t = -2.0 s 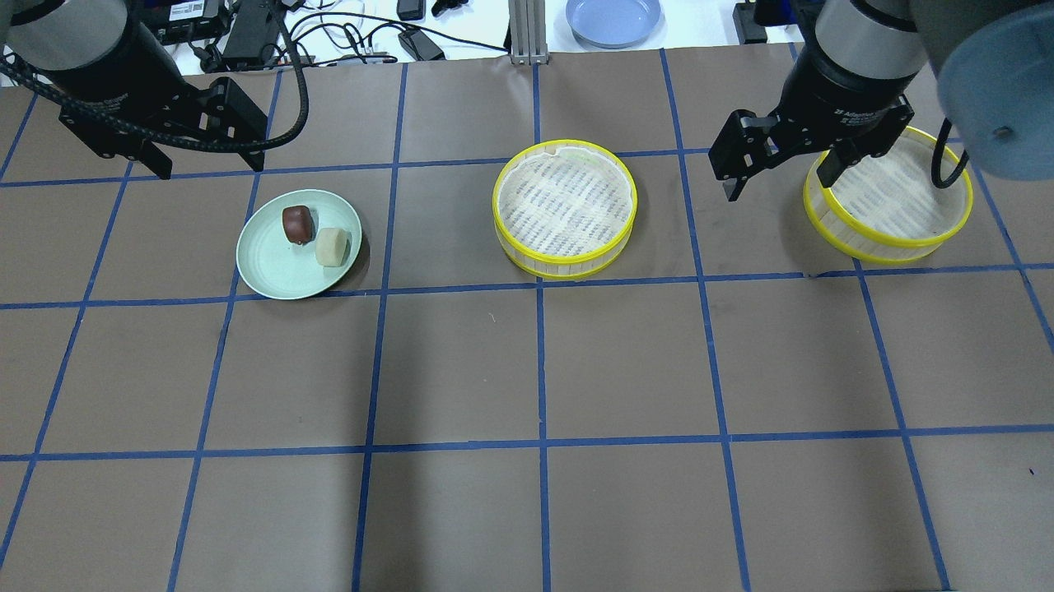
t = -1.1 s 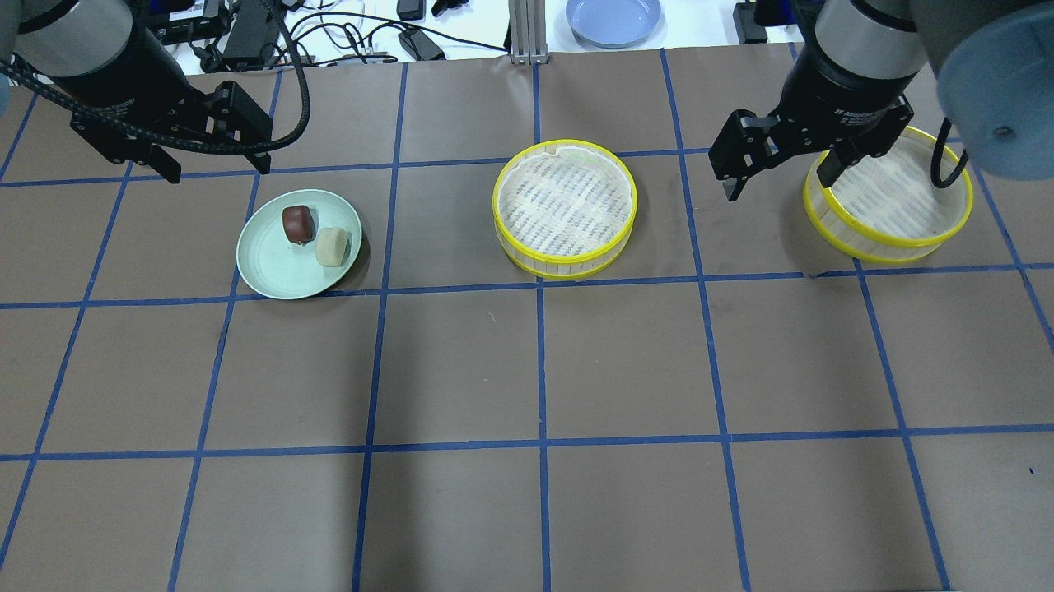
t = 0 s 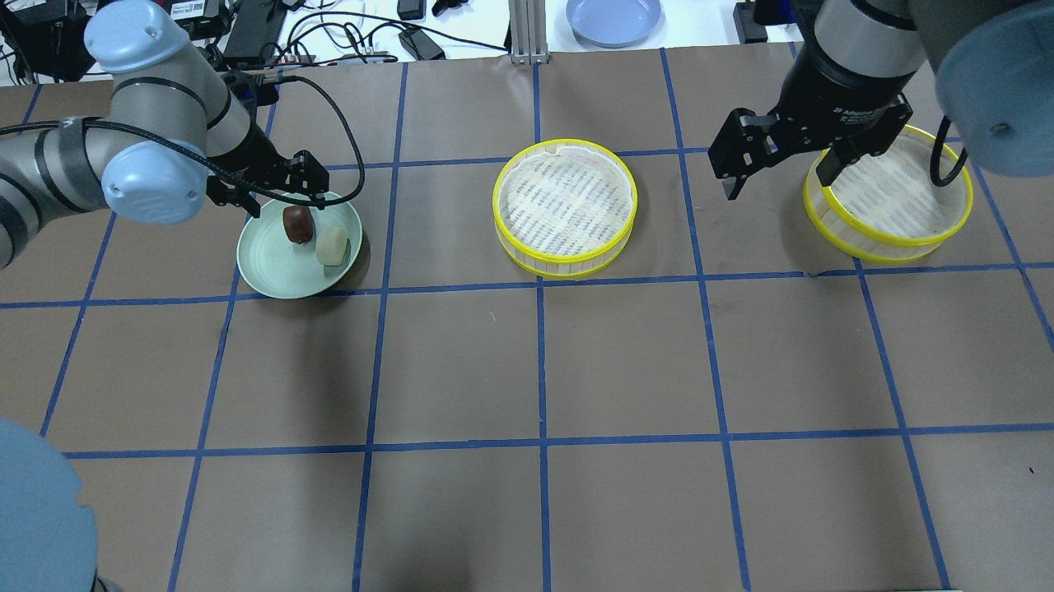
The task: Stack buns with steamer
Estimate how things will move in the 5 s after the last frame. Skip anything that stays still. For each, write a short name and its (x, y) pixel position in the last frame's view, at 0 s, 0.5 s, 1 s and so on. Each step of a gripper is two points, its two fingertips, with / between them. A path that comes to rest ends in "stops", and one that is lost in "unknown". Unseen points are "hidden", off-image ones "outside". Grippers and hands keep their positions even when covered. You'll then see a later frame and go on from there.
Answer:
white bun: (331, 247) (331, 247) (331, 247) (331, 247) (332, 246) (366, 197) (452, 166) (507, 177) (517, 197) (516, 202) (516, 207)
robot's left gripper: (262, 215)/(321, 207) (285, 239)/(339, 231) (297, 251)/(344, 244) (308, 253)/(348, 245) (324, 247)/(338, 244) (349, 188)/(354, 185) (451, 164)/(456, 162) (514, 182)/(517, 180) (510, 203)/(531, 190) (495, 211)/(543, 181) (465, 196)/(517, 169)
robot's right gripper: (731, 193)/(816, 182) (732, 193)/(818, 181) (734, 183)/(819, 172) (734, 170)/(816, 160) (782, 153)/(860, 144) (905, 148)/(975, 136) (964, 183)/(1024, 176) (945, 196)/(996, 194) (938, 188)/(982, 187) (942, 193)/(964, 192) (951, 195)/(956, 195)

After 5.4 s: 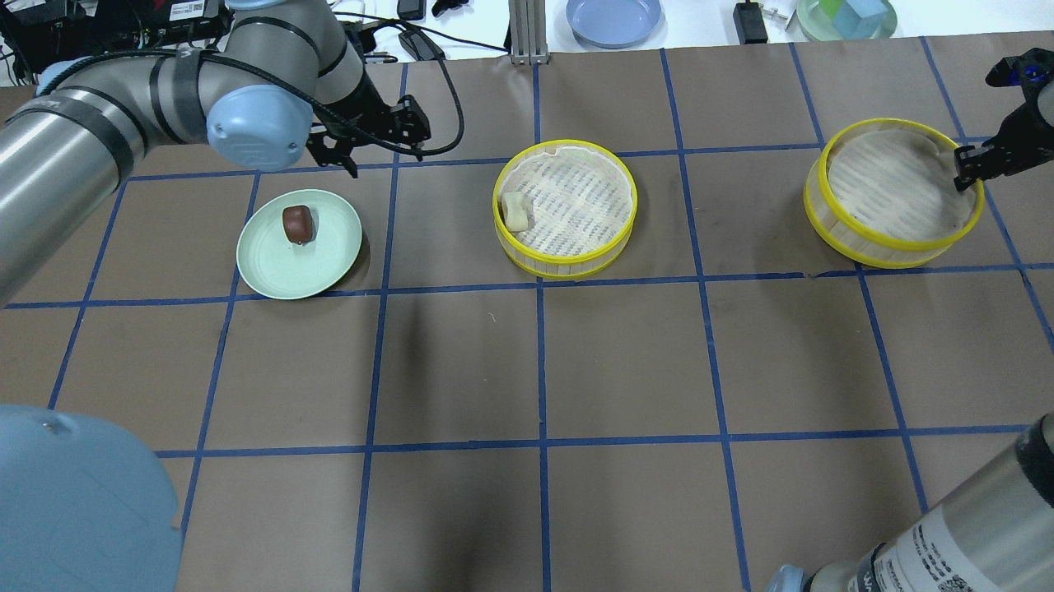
brown bun: (298, 224) (298, 224) (298, 224) (297, 220) (290, 188) (284, 156) (295, 149) (323, 148) (395, 160) (439, 165) (487, 169)
yellow-rimmed steamer tray: (894, 192) (819, 165) (722, 149) (598, 159) (581, 167) (563, 175) (563, 179) (565, 183) stops
robot's left gripper: (362, 174)/(420, 158) (273, 191)/(331, 187) (256, 222)/(310, 219) (274, 228)/(314, 223) (292, 201)/(299, 199) (281, 156)/(289, 153) (280, 142)/(287, 140) (339, 147)/(345, 143) (393, 159)/(398, 154) (430, 167)/(434, 161) (485, 167)/(489, 162)
robot's right gripper: (959, 184)/(965, 183) (908, 163)/(913, 163) (794, 147)/(800, 148) (667, 172)/(673, 173) (635, 179)/(641, 180) (633, 187)/(639, 189) (636, 194)/(641, 195) (636, 200)/(641, 201) (636, 204)/(643, 206) (628, 183)/(674, 192) (689, 148)/(769, 152)

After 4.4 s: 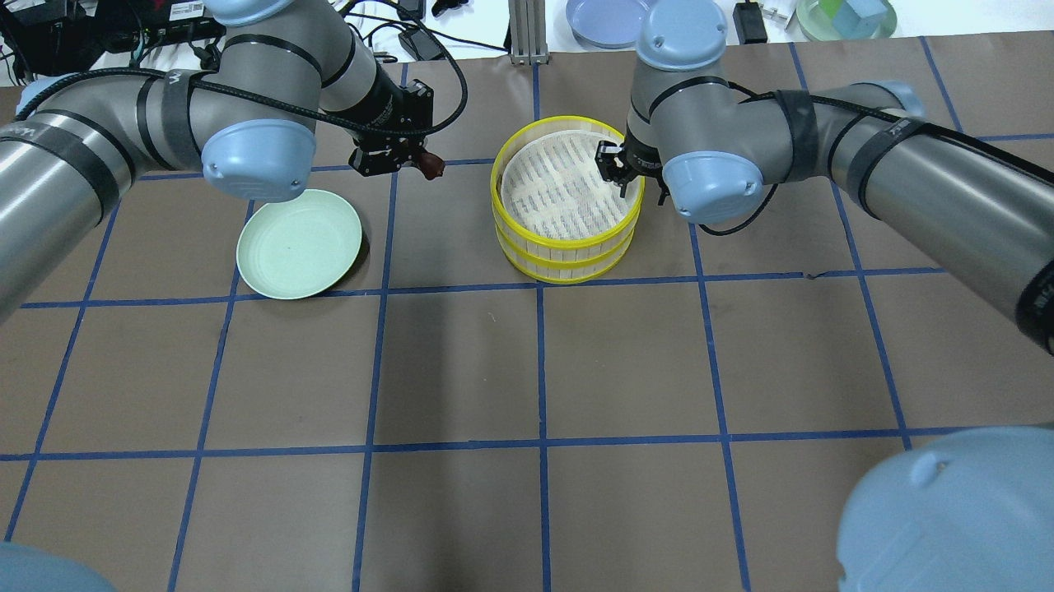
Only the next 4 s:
brown bun: (428, 164) (478, 167) (512, 180) (540, 182) (540, 188) (531, 193) stops
robot's left gripper: (422, 164)/(426, 159) (470, 168)/(474, 163) (518, 178)/(527, 167) (505, 195)/(545, 149) (476, 172)/(525, 130) (353, 136)/(416, 114) (228, 143)/(305, 136) (187, 160)/(270, 155) (195, 179)/(277, 173)
robot's right gripper: (628, 191)/(662, 198) (672, 149)/(747, 155) (726, 159)/(818, 150) (723, 162)/(814, 152) (716, 157)/(804, 147) (715, 155)/(803, 146) (716, 154)/(805, 146) (711, 153)/(800, 147) (709, 136)/(797, 130)

